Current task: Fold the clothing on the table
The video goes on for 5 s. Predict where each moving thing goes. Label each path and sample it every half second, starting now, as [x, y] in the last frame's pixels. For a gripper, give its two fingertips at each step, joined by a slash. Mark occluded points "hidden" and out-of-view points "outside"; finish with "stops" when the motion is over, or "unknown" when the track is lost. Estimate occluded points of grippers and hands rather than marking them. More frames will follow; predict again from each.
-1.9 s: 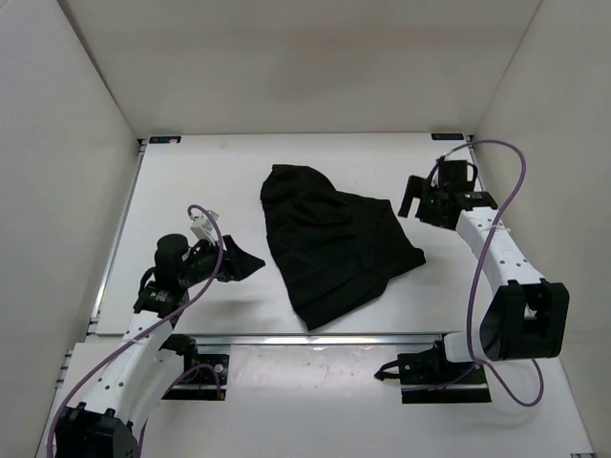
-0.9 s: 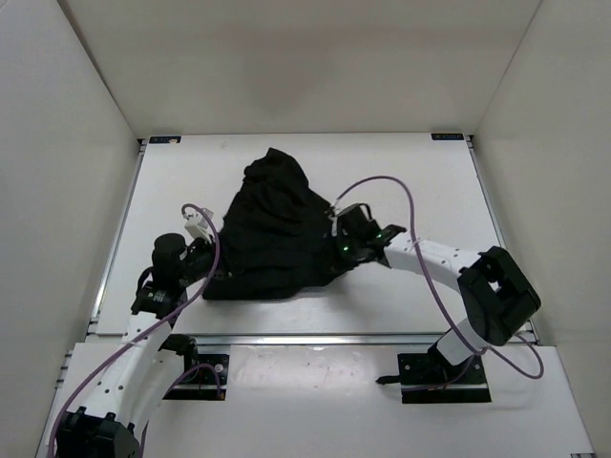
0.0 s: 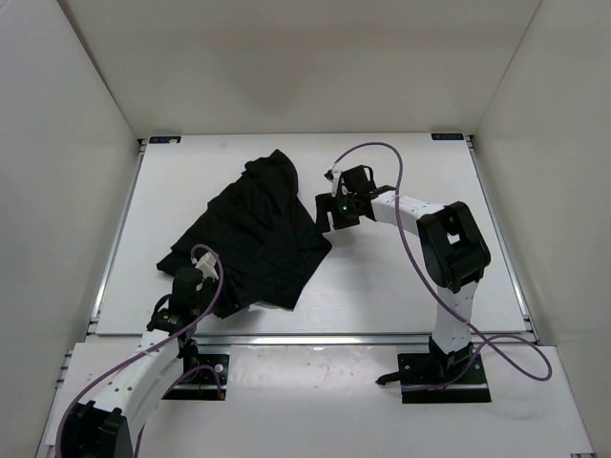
black pleated skirt: [252, 239] [259, 237] [325, 224] [327, 223] [328, 223] [331, 221] [322, 216] [312, 211] [315, 214] [311, 122] [314, 217]
robot's left gripper: [248, 303]/[260, 297] [247, 285]/[247, 285] [241, 245]/[260, 238] [279, 245]/[294, 244] [288, 266]/[305, 267] [303, 260]/[303, 260] [270, 213]/[270, 213] [243, 203]/[243, 203] [237, 148]/[237, 148] [228, 101]/[228, 101] [248, 267]/[259, 258]
robot's right gripper: [316, 232]/[332, 228] [328, 250]/[328, 250] [348, 278]/[348, 278] [345, 279]/[345, 279] [345, 278]/[345, 278] [344, 278]/[344, 278] [358, 270]/[358, 270] [385, 214]/[385, 214] [384, 156]/[384, 156] [389, 102]/[389, 102] [364, 232]/[374, 237]

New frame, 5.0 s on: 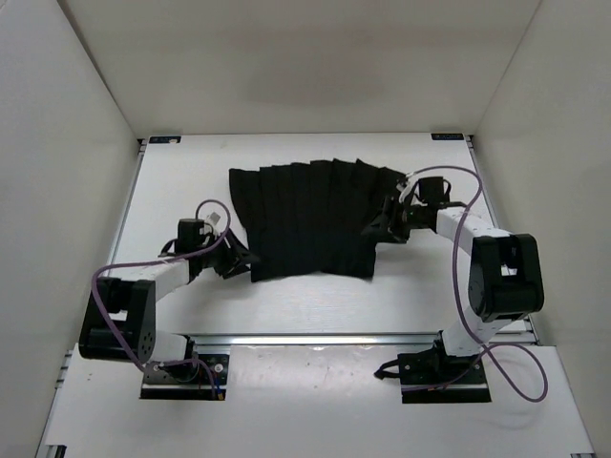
black pleated skirt: [314, 217] [315, 226] [314, 231] [311, 231] [307, 233] [305, 235] [305, 236] [305, 215] [309, 192] [305, 170] [310, 204]
robot's left gripper: [248, 267]/[259, 258] [244, 275]/[260, 266] [254, 288]/[263, 283] [256, 280]/[258, 279] [253, 292]/[255, 291] [253, 294]/[255, 292] [251, 293]/[252, 292] [251, 275]/[252, 273] [243, 141]/[244, 140] [240, 122]/[241, 121] [259, 281]/[260, 279]
robot's right gripper: [364, 233]/[374, 238] [368, 269]/[385, 277] [365, 290]/[371, 293] [373, 289]/[373, 289] [381, 282]/[388, 284] [363, 290]/[371, 295] [370, 292]/[370, 292] [377, 258]/[377, 258] [388, 139]/[388, 139] [384, 119]/[384, 119] [378, 270]/[378, 270]

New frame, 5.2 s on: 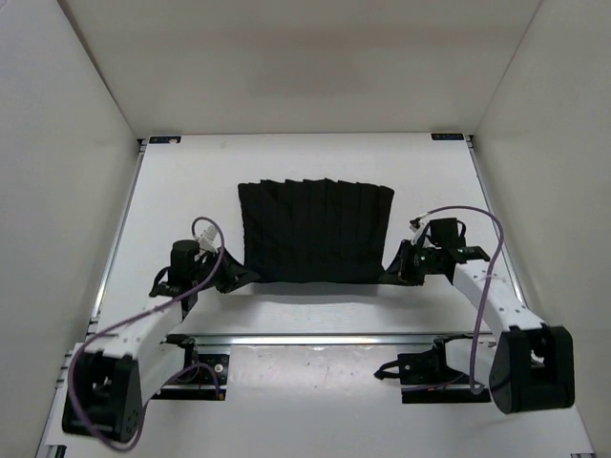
black pleated skirt: [315, 231] [313, 251] [314, 249] [311, 241] [309, 232] [309, 232] [314, 229] [314, 228] [315, 226] [303, 230] [294, 236]
robot's left gripper: [257, 277]/[258, 276] [250, 290]/[252, 289] [250, 254]/[251, 253] [250, 219]/[260, 208] [238, 242]/[251, 228] [230, 260]/[248, 246] [247, 245]/[247, 245] [249, 260]/[249, 260] [271, 256]/[271, 256] [267, 258]/[267, 258] [263, 262]/[263, 262]
robot's right gripper: [381, 280]/[381, 280] [388, 289]/[388, 289] [386, 251]/[386, 251] [381, 203]/[391, 210] [383, 220]/[399, 230] [377, 251]/[393, 262] [374, 253]/[389, 263] [382, 260]/[382, 260] [385, 205]/[385, 205] [284, 237]/[284, 237] [266, 254]/[267, 254]

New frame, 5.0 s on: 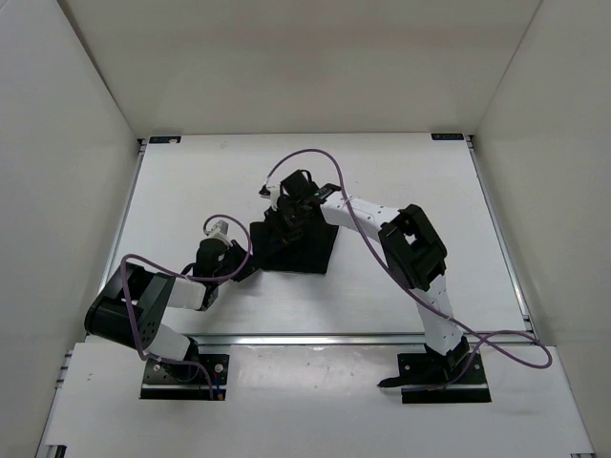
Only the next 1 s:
robot's left gripper: [263, 262]/[263, 262] [254, 265]/[266, 257] [230, 264]/[251, 252]
robot's right gripper: [268, 254]/[268, 254] [270, 259]/[279, 253] [340, 211]/[351, 207]

